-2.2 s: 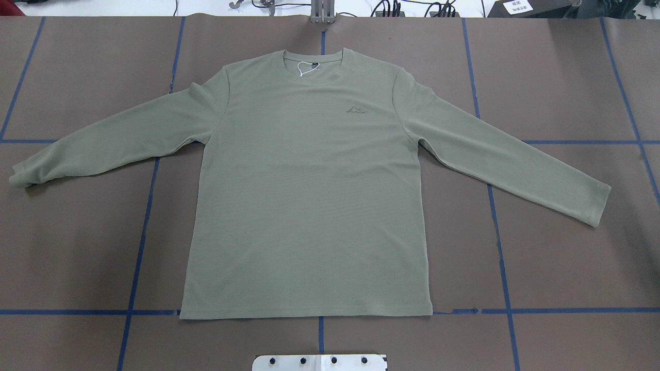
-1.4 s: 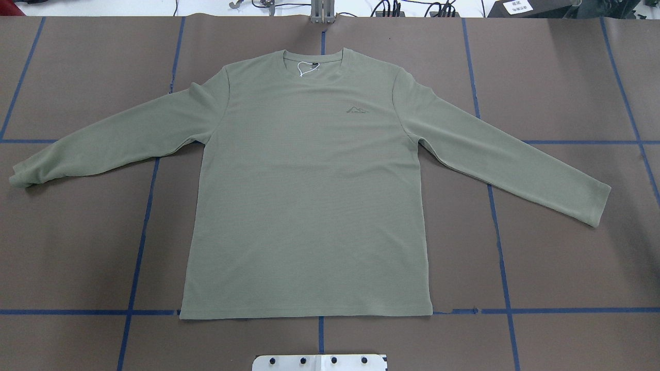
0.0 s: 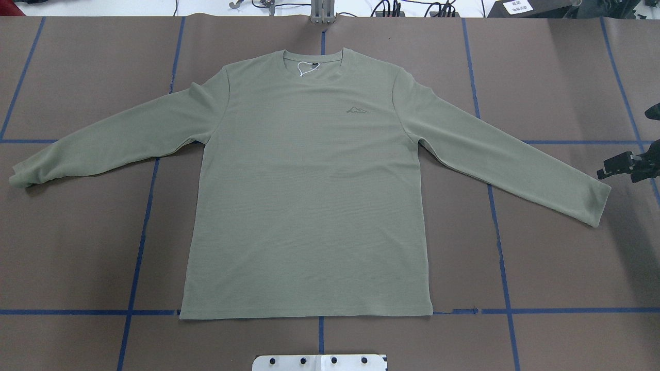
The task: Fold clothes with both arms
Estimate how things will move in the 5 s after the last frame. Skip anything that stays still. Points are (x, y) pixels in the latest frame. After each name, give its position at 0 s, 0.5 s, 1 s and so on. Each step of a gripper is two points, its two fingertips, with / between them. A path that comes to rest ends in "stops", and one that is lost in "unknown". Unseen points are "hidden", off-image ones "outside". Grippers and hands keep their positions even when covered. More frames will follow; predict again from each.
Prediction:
green long-sleeve shirt: (310, 180) (310, 180) (310, 180) (310, 180) (310, 180) (308, 180) (301, 181) (289, 182) (283, 182) stops
robot's right gripper: (598, 177)/(629, 179) (595, 184)/(617, 188) (596, 186)/(616, 190) (599, 188)/(613, 190) (603, 188)/(604, 188) (576, 170)/(577, 170) (465, 127)/(466, 128) (334, 80)/(335, 81) (243, 81)/(244, 81) (198, 97)/(199, 97) (194, 97)/(195, 98)

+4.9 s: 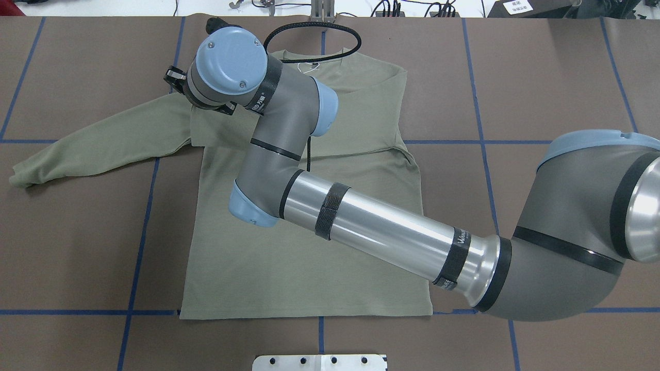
robot's left gripper: outside outside outside outside outside outside/(6, 163) outside/(26, 162) outside/(27, 168) (5, 169)/(25, 169) (14, 169)/(21, 169) (20, 166)/(21, 166)
robot's right gripper: (193, 98)/(194, 99) (182, 86)/(193, 92) (162, 68)/(202, 92) (228, 63)/(265, 91) (307, 71)/(341, 100) (318, 75)/(352, 103) (318, 79)/(351, 107) (318, 83)/(351, 111) (320, 85)/(353, 112) stops

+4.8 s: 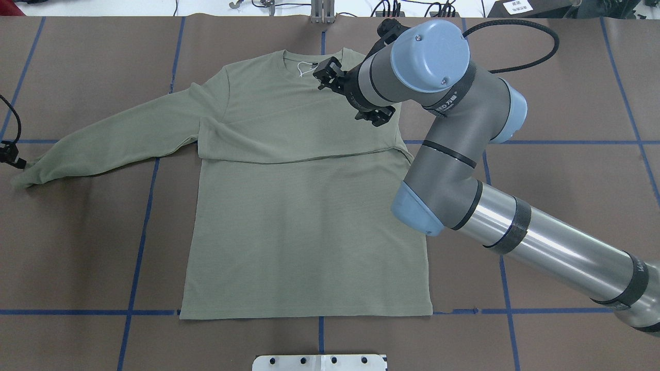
green long-sleeve shirt: (280, 183) (280, 183) (283, 183) (293, 185) (302, 187) (307, 188) stops
robot's left gripper: (19, 167)/(20, 167) (26, 165)/(26, 165) (53, 150)/(53, 150) (127, 127)/(128, 127) (245, 90)/(245, 89) (329, 73)/(329, 73) (376, 112)/(377, 112) (398, 127)/(398, 126) (406, 130)/(407, 129) (392, 128)/(408, 119) (340, 150)/(357, 142)
robot's right gripper: (322, 86)/(356, 114) (325, 86)/(359, 114) (347, 90)/(381, 119) (376, 84)/(409, 114) (423, 75)/(454, 106) (452, 77)/(483, 109) (483, 82)/(515, 113) (497, 84)/(530, 115) (502, 89)/(534, 119) (487, 102)/(520, 130) (434, 166)/(468, 191)

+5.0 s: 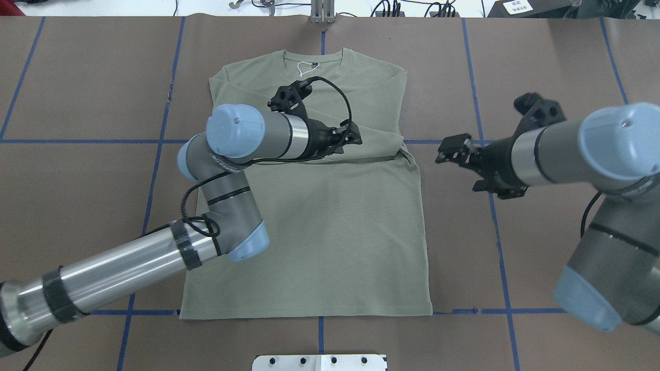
robot's left gripper: (334, 152)/(351, 144) (271, 173)/(290, 166) (253, 188)/(273, 180) (248, 198)/(270, 190) (247, 200)/(269, 191) (247, 201)/(269, 192) (247, 202)/(269, 194) (247, 202)/(270, 194) (248, 202)/(271, 194) (245, 220)/(267, 209) (212, 271)/(235, 261)
robot's right gripper: (430, 173)/(464, 198) (397, 248)/(433, 272) (405, 285)/(437, 313) (421, 301)/(447, 329) (417, 303)/(443, 330) (416, 294)/(441, 320) (413, 286)/(438, 311) (415, 292)/(433, 308) (425, 299)/(426, 300) stops

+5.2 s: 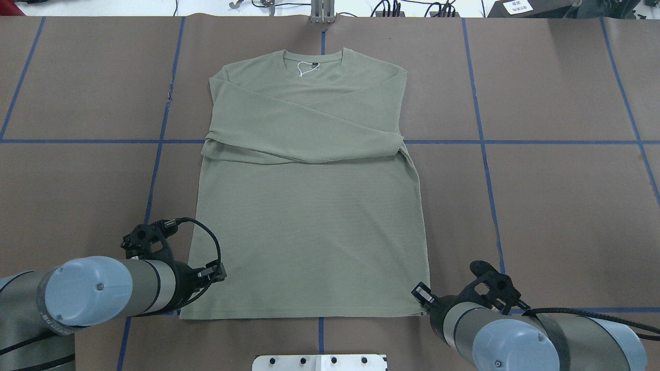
green long-sleeve shirt: (308, 190) (308, 190) (308, 190) (308, 190) (308, 190) (308, 190) (308, 191) (307, 206) (308, 209) (308, 181) (305, 158)
robot's left gripper: (201, 284)/(224, 273) (181, 300)/(204, 290) (177, 311)/(200, 302) (171, 315)/(195, 305) (172, 317)/(195, 309) (178, 321)/(193, 315) (186, 319)/(187, 319) (190, 361)/(191, 361) (197, 339)/(198, 339) (201, 244)/(202, 244) (194, 158)/(195, 158)
robot's right gripper: (425, 302)/(426, 303) (425, 302)/(426, 303) (426, 302)/(426, 303) (425, 302)/(426, 302) (425, 301)/(426, 302) (426, 301)/(427, 302) (426, 301)/(426, 302) (426, 310)/(427, 311) (441, 283)/(441, 284) (426, 200)/(427, 201) (407, 132)/(407, 132)

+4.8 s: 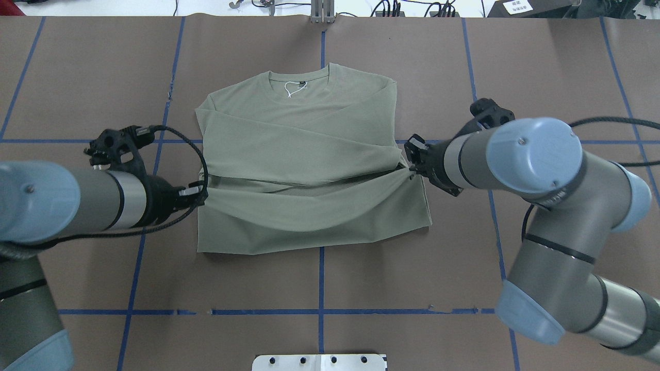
green long-sleeve shirt: (306, 163) (304, 152) (302, 143) stops
robot's left gripper: (199, 193)/(200, 192) (191, 135)/(192, 135) (185, 114)/(185, 114) (183, 110)/(184, 110) (185, 109)/(187, 108) (181, 107)/(190, 104) (180, 100)/(190, 97) stops
robot's right gripper: (412, 160)/(413, 161) (402, 107)/(403, 108) (396, 87)/(396, 88) (392, 81)/(393, 82) (394, 82)/(395, 83) (387, 67)/(406, 84) (391, 75)/(417, 100) (401, 134)/(425, 161) (399, 157)/(423, 183) (399, 161)/(423, 186) (409, 170)/(423, 185)

